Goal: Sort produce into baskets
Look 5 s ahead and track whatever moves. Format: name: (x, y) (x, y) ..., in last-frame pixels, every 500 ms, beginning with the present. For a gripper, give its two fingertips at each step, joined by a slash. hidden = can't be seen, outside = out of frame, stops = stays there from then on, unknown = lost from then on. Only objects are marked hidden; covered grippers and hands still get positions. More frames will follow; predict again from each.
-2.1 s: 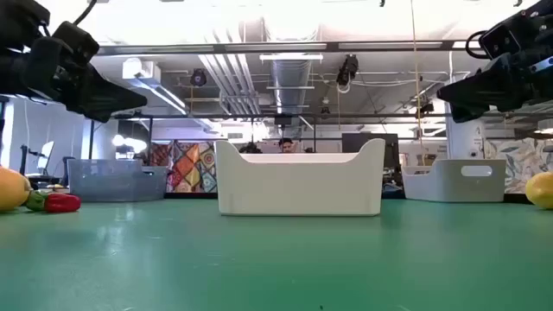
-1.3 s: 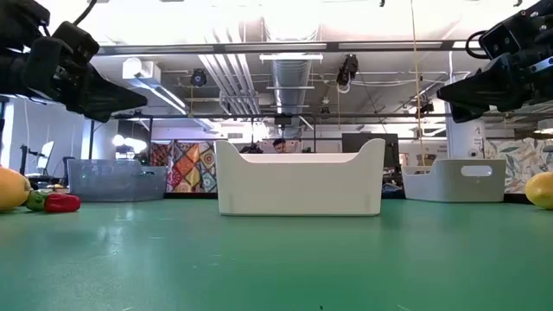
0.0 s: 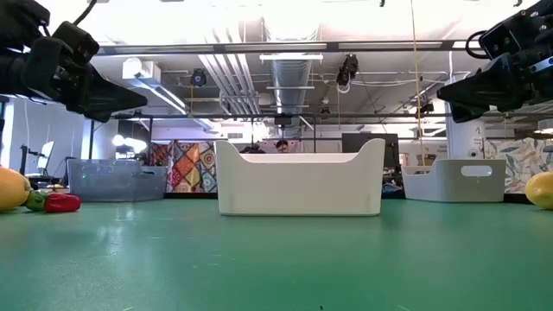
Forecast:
robot's left gripper: (145, 102)/(145, 102) (146, 102)/(146, 102) (151, 55)/(151, 55) (140, 2)/(140, 2) (153, 71)/(153, 71) (107, 146)/(112, 139) (65, 187)/(69, 185) (51, 210)/(52, 216) (78, 202)/(78, 205) (80, 192)/(80, 194) (69, 194)/(65, 200)

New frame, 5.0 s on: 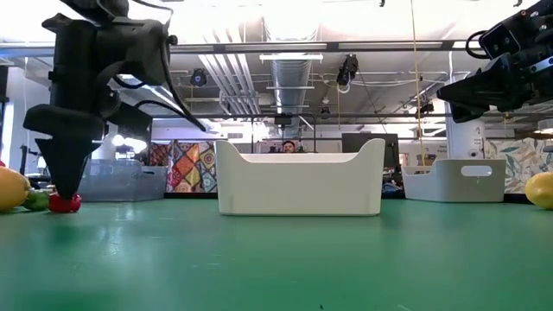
red pepper: (64, 202) (64, 202) (149, 161) (235, 121) hidden hidden hidden hidden hidden hidden hidden
robot's left gripper: (69, 194)/(65, 200) (64, 207)/(60, 213) (83, 186)/(80, 188) (251, 71)/(253, 62) (274, 173)/(278, 173) (273, 199)/(279, 202) (263, 143)/(271, 141) (33, 83)/outside outside outside outside

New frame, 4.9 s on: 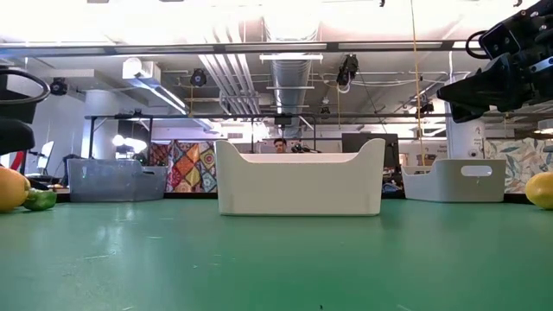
dark red produce item: hidden hidden hidden (287, 151) (302, 163) hidden hidden hidden hidden hidden hidden
robot's left gripper: outside outside (105, 77)/(106, 73) (282, 120)/(284, 119) (315, 171)/(316, 171) (312, 192)/(314, 193) (310, 173)/(315, 176) (311, 86)/(317, 81) (296, 52)/(300, 45) (295, 55)/(299, 49) (293, 60)/(298, 54)
robot's right gripper: (441, 101)/(441, 101) (441, 101)/(441, 101) (441, 101)/(441, 101) (441, 101)/(441, 101) (432, 62)/(431, 62) (400, 63)/(400, 63) (407, 77)/(407, 77) (540, 109)/(542, 111) outside outside outside

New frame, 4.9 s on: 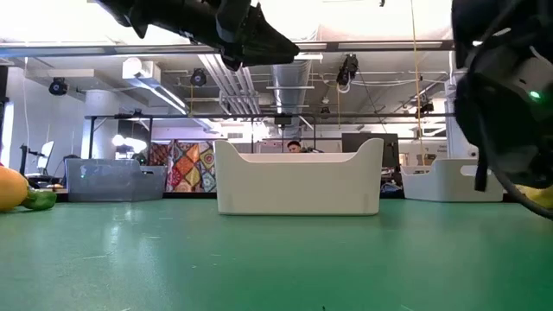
small red produce item: hidden hidden hidden hidden hidden (515, 148) (427, 152) (338, 157) hidden hidden hidden
robot's left gripper: (294, 58)/(298, 52) (293, 61)/(297, 55) (292, 63)/(296, 57) (290, 57)/(293, 51) (289, 56)/(293, 49) (268, 34)/(269, 26) (221, 26)/(219, 18) (215, 33)/(212, 25) (222, 39)/(220, 33) (220, 41)/(217, 35) (182, 26)/(168, 7)
robot's right gripper: outside outside outside outside outside (456, 130)/(446, 128) (315, 109)/(314, 110) (304, 144)/(303, 145) (307, 183)/(307, 182) (313, 188)/(311, 184) (295, 92)/(295, 90)

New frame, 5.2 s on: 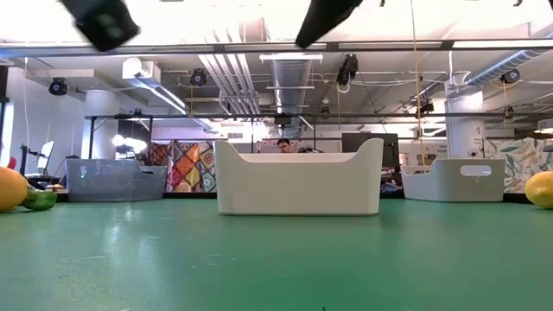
robot's right gripper: (299, 46)/(301, 48) (303, 24)/(304, 30) (268, 8)/(271, 23) outside outside outside outside/(312, 9) outside/(301, 20) outside/(301, 18) stops

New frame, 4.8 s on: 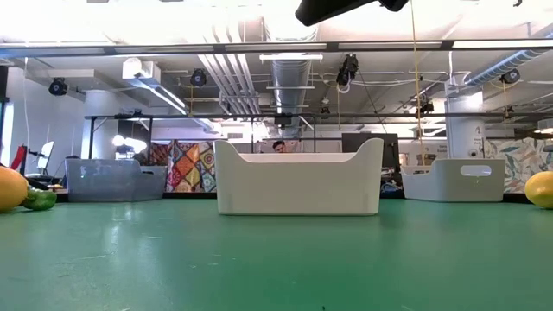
bright red produce item: hidden hidden (183, 143) (278, 119) (297, 157) hidden hidden hidden hidden hidden hidden
robot's left gripper: outside outside (105, 173)/(104, 171) (303, 119)/(306, 117) (293, 169)/(296, 169) (297, 181)/(303, 183) (280, 151)/(289, 150) outside outside outside outside
robot's right gripper: outside/(303, 18) outside/(303, 17) outside outside/(502, 8) outside outside outside outside outside outside outside

